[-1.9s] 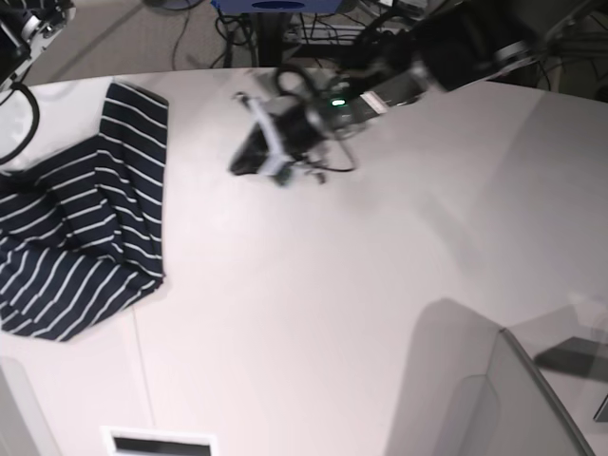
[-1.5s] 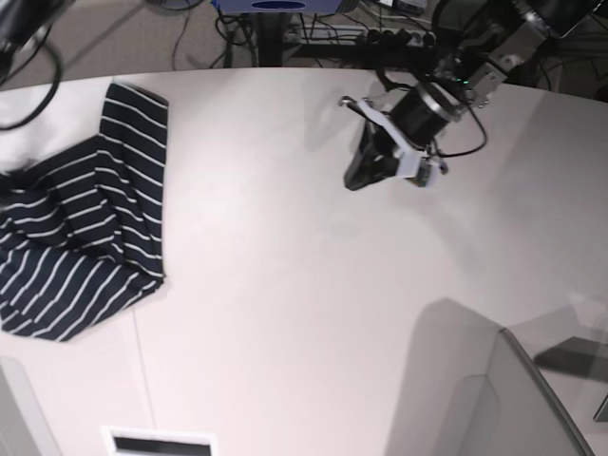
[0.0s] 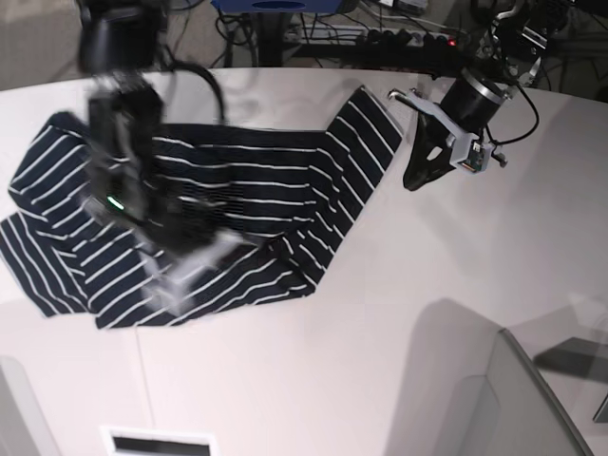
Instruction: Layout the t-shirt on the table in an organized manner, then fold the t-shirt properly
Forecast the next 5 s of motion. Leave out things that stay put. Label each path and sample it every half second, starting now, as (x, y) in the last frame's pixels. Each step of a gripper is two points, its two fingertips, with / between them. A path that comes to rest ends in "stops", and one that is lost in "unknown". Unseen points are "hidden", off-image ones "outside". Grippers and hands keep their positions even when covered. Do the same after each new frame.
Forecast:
navy striped t-shirt: (193, 214) (193, 214) (191, 217) (190, 220) (184, 222) (175, 209) (176, 209) (177, 209) (178, 208) stops
robot's left gripper: (407, 181)/(407, 181) (353, 186)/(353, 185) (372, 182)/(372, 181) (373, 181)/(373, 180) (368, 179)/(368, 178) (335, 176)/(335, 176) (291, 153)/(291, 152) (315, 155)/(314, 154) (320, 156)/(320, 156) (320, 155)/(320, 155) (327, 156)/(327, 155)
robot's right gripper: (249, 269)/(246, 268) (193, 157)/(160, 141) (171, 146)/(143, 126) (148, 149)/(146, 148) (112, 204)/(110, 203) (143, 143)/(142, 141) (126, 136)/(103, 118) (158, 154)/(135, 137) (156, 137)/(134, 120) (156, 160)/(134, 143) (134, 175)/(133, 174)

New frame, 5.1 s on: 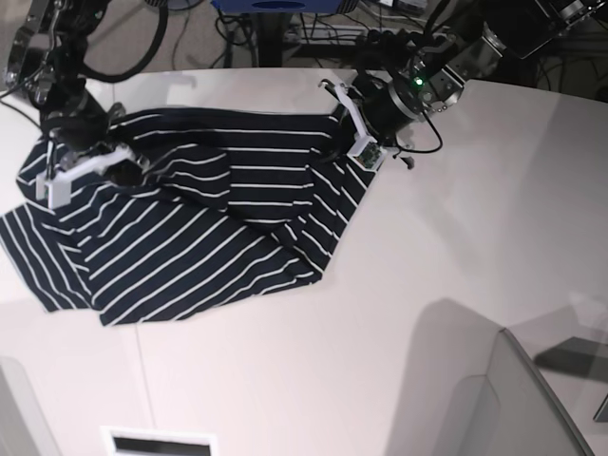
navy striped t-shirt: (183, 208) (186, 208) (186, 206) (186, 205) (186, 204) (189, 203) (190, 202) (190, 202) (185, 200) (182, 196) (188, 195)
robot's left gripper: (328, 156)/(327, 156) (339, 152)/(339, 151) (343, 151)/(342, 151) (343, 151)/(342, 150) (343, 151)/(342, 150) (351, 151)/(351, 151) (351, 151)/(350, 151) (351, 151)/(350, 151) (352, 152)/(352, 152) (379, 174)/(379, 174) (351, 191)/(350, 190)
robot's right gripper: (136, 185)/(134, 185) (110, 207)/(109, 206) (154, 165)/(128, 139) (174, 151)/(152, 127) (190, 141)/(174, 122) (160, 130)/(146, 109) (162, 150)/(148, 129) (158, 155)/(146, 135) (115, 167)/(114, 165) (21, 239)/(21, 237) outside

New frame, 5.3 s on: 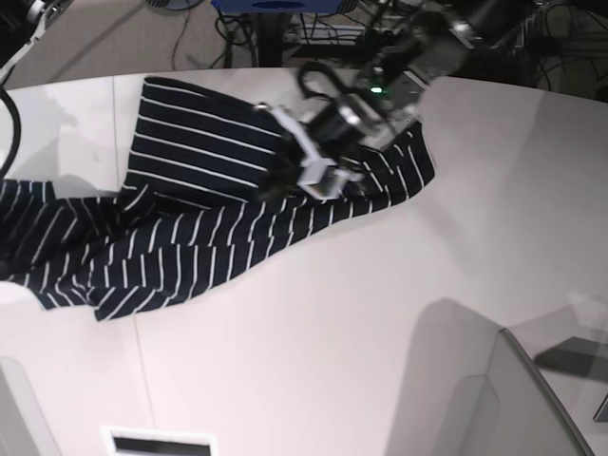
navy striped t-shirt: (194, 195) (203, 200) (214, 231) (219, 242) (221, 237) (226, 237) (226, 237) (226, 237) (227, 236) stops
robot's left gripper: (266, 192)/(266, 192) (254, 164)/(253, 164) (368, 216)/(367, 216) (372, 223)/(371, 223) (384, 209)/(384, 209) (408, 226)/(408, 226) (347, 199)/(347, 199) (345, 190)/(345, 189) (346, 195)/(345, 195) (337, 195)/(336, 195) (391, 220)/(391, 220)
robot's right gripper: (1, 281)/outside outside outside outside (21, 306)/(20, 306) (42, 295)/(7, 274) (114, 156)/(84, 135) (138, 180)/(108, 162) (134, 163)/(133, 163) (105, 177)/(104, 177) (38, 153)/(37, 153)

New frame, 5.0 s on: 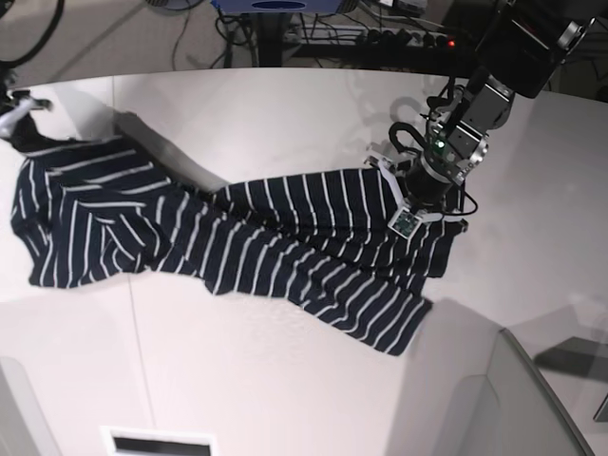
navy striped t-shirt: (231, 233) (234, 220) (239, 218) (241, 209) (243, 200) (244, 199) (244, 199) (244, 200) (244, 200) (261, 217) (244, 276)
robot's left gripper: (391, 220)/(391, 220) (395, 214)/(395, 214) (424, 300)/(401, 300) (407, 250)/(384, 250) (448, 243)/(425, 246) (429, 242)/(410, 253) (432, 241)/(415, 254) (420, 260)/(403, 273) (405, 269)/(404, 270) (394, 344)/(393, 344) (434, 435)/(433, 435)
robot's right gripper: (38, 153)/(37, 153) (34, 126)/(32, 126) (33, 119)/(32, 119) (34, 118)/(33, 119) (34, 120)/(33, 120) (33, 120)/(32, 120) (33, 119)/(32, 119) (33, 119)/(32, 119) (33, 120)/(32, 120) (11, 160)/(10, 160) outside

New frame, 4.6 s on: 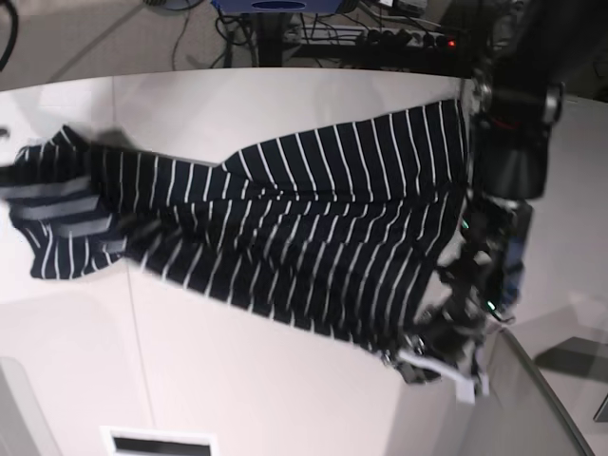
navy striped t-shirt: (265, 221) (239, 289) (212, 357) (171, 405) (187, 366) (219, 306) (251, 247) (262, 233) (263, 233) (268, 224) (272, 216)
robot's left gripper: (406, 369)/(405, 369) outside outside outside outside (472, 259)/(471, 259) (478, 195)/(477, 195) (537, 177)/(502, 179) (423, 247)/(422, 247) (432, 217)/(432, 217) (458, 220)/(457, 220)
robot's right gripper: outside outside outside outside outside (15, 177)/(15, 177) (57, 97)/(57, 97) (47, 106)/(17, 96) (96, 201)/(94, 200) (83, 166)/(83, 166) (67, 156)/(67, 156)

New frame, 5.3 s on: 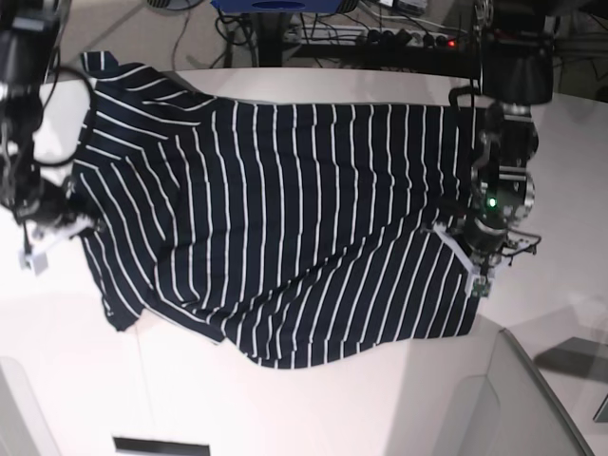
navy striped t-shirt: (274, 213) (270, 214) (256, 207) (254, 201) (264, 200) (264, 200) (268, 192) (274, 179) stops
robot's left gripper: (465, 268)/(464, 268) (469, 277)/(469, 277) (454, 271)/(454, 271) (400, 209)/(400, 209) (416, 180)/(416, 180) (435, 235)/(435, 235) (437, 211)/(436, 211) (445, 192)/(445, 192) (443, 258)/(443, 258) (432, 271)/(432, 271) (452, 266)/(452, 266)
robot's right gripper: (95, 232)/(95, 231) (80, 223)/(79, 222) (43, 166)/(43, 166) (33, 277)/(32, 276) (69, 306)/(45, 289) (84, 239)/(84, 239) (50, 202)/(50, 202) (49, 170)/(49, 170) (57, 269)/(29, 246) (85, 244)/(56, 225) (59, 263)/(57, 262)

